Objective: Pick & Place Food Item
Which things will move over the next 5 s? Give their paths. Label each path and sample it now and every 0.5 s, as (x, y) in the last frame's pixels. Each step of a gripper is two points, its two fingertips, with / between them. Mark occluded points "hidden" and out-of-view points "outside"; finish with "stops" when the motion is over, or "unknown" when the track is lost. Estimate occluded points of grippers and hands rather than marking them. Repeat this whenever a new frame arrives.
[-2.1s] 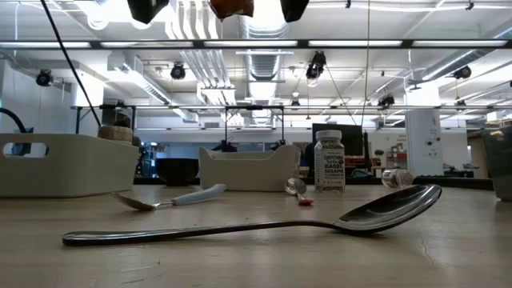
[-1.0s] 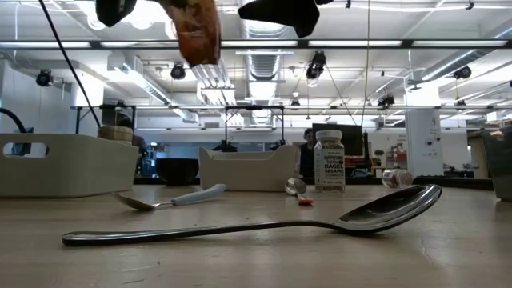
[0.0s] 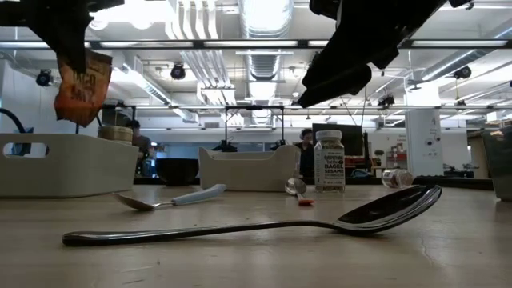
orange taco mix packet: (82, 88) (50, 103) (46, 126) (37, 144) (32, 149) (27, 146) (19, 145) (16, 145) stops
robot's left gripper: (82, 72)/(82, 72) (53, 89)/(53, 89) (45, 112)/(45, 112) (32, 135)/(32, 135) (25, 139)/(25, 139) (17, 135)/(35, 138) (20, 121)/(50, 124) (22, 97)/(51, 101) (103, 79)/(127, 69) (154, 51)/(173, 38) (151, 55)/(169, 44)
robot's right gripper: (306, 87)/(302, 105) (308, 88)/(303, 107) (311, 87)/(305, 106) (316, 84)/(307, 105) (316, 84)/(307, 105) (316, 84)/(307, 106) (309, 75)/(305, 96) (315, 59)/(319, 75) (325, 79)/(334, 91) (320, 106)/(335, 111) (314, 116)/(334, 118)

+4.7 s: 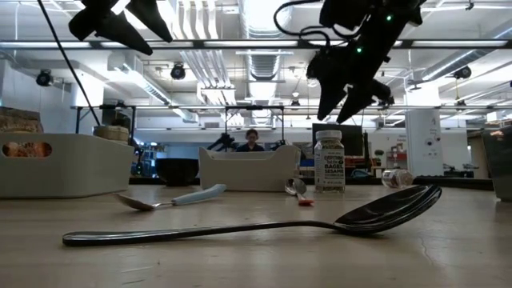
bagel seasoning jar with white lid: (330, 162) (330, 162) (330, 162) (330, 162) (330, 162) (329, 161) (328, 161) (322, 156) (304, 127) (282, 89) (264, 82)
robot's left gripper: (154, 52)/(172, 40) (151, 54)/(168, 44) (151, 54)/(168, 45) (151, 54)/(168, 45) (151, 55)/(167, 46) (151, 55)/(168, 46) (151, 55)/(168, 46) (151, 55)/(168, 45) (164, 54)/(174, 43) (187, 47)/(193, 26) (215, 37)/(218, 14)
robot's right gripper: (319, 119)/(337, 123) (317, 108)/(338, 112) (323, 114)/(346, 120) (315, 138)/(339, 141) (317, 153)/(342, 155) (317, 160)/(342, 162) (321, 161)/(338, 162) (314, 161)/(329, 158) (300, 121)/(306, 124) (280, 82)/(284, 91) (267, 66)/(269, 80)

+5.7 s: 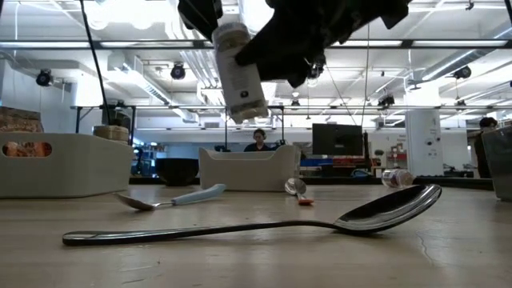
orange taco mix packet: (14, 146) (14, 146) (14, 146) (14, 146) (14, 146) (14, 146) (14, 146) (20, 147) (22, 147) stops
bagel seasoning jar with white lid: (239, 73) (231, 51) (223, 40) (214, 35) (205, 31) (155, 55) (114, 103) (107, 139) (107, 149) (106, 154) (107, 156)
white bin with handle slot: (58, 166) (58, 166) (58, 166) (58, 166) (58, 166) (58, 166) (58, 166) (64, 166) (66, 166) stops
robot's left gripper: (218, 45)/(212, 24) (234, 44)/(229, 13) (233, 36)/(225, 7) (232, 29)/(226, 7) (223, 25)/(217, 2) (157, 45)/(165, 37) (111, 92)/(127, 93) (107, 122)/(124, 125) (106, 137)/(125, 139) (102, 141)/(122, 143) (90, 140)/(129, 145)
robot's right gripper: (238, 61)/(240, 76) (230, 31)/(230, 50) (229, 20)/(227, 40) (230, 16)/(228, 38) (229, 7)/(227, 41) (251, 44)/(248, 76) (287, 67)/(276, 100) (302, 68)/(286, 100) (312, 61)/(291, 97) (322, 54)/(296, 93) (321, 53)/(296, 92)

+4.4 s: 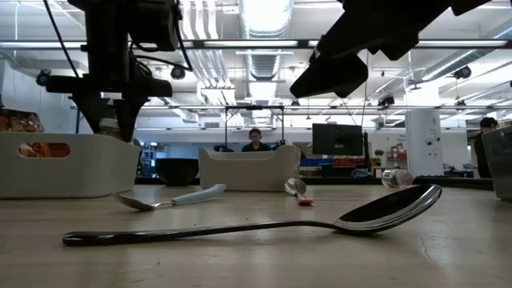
jar with tan lid: (117, 158) (119, 158) (128, 158) stops
robot's left gripper: (103, 141)/(123, 143) (92, 140)/(127, 144) (100, 131)/(138, 134) (85, 119)/(120, 125) (108, 108)/(140, 102) (142, 91)/(168, 62) (142, 90)/(172, 61) (159, 83)/(180, 52) stops
robot's right gripper: (322, 54)/(296, 93) (321, 53)/(296, 92) (320, 52)/(296, 92) (306, 42)/(299, 74) (331, 47)/(333, 72) (337, 89)/(330, 102) (298, 133)/(315, 141) (286, 161)/(314, 163) (286, 190)/(316, 186) (295, 201)/(308, 200) (309, 214)/(309, 214)

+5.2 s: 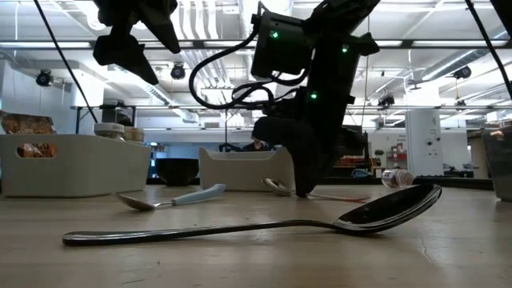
red-handled spoon: (314, 194) (310, 145) (268, 105) (254, 106) (251, 127) (246, 151) hidden hidden hidden hidden hidden
robot's right gripper: (307, 200)/(307, 200) (299, 148)/(299, 148) (259, 106)/(260, 106) (246, 103)/(247, 103) (247, 127)/(247, 127) (240, 150)/(241, 150) (243, 168)/(243, 168) (244, 174)/(244, 174) (243, 175)/(243, 175) (240, 174)/(246, 176) (234, 158)/(243, 163)

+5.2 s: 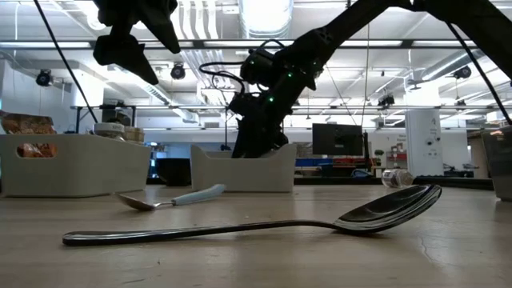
blue-handled spoon: (170, 199) (170, 199) (170, 199) (170, 199) (171, 199) (174, 199) (177, 199) (194, 154) (219, 98) (239, 122) (240, 154)
robot's left gripper: (157, 84)/(177, 54) (157, 84)/(177, 54) (147, 81)/(162, 45) (164, 28)/outside (161, 18)/outside (156, 19)/outside (150, 21)/outside (147, 23)/outside stops
robot's right gripper: (234, 157)/(243, 162) (245, 134)/(249, 137) (242, 121)/(231, 122) (217, 144)/(207, 142) (211, 184)/(198, 181) (202, 208)/(194, 205) (203, 210)/(202, 209) (208, 159)/(208, 159) (225, 86)/(226, 86) (244, 124)/(245, 124) (242, 160)/(243, 160)

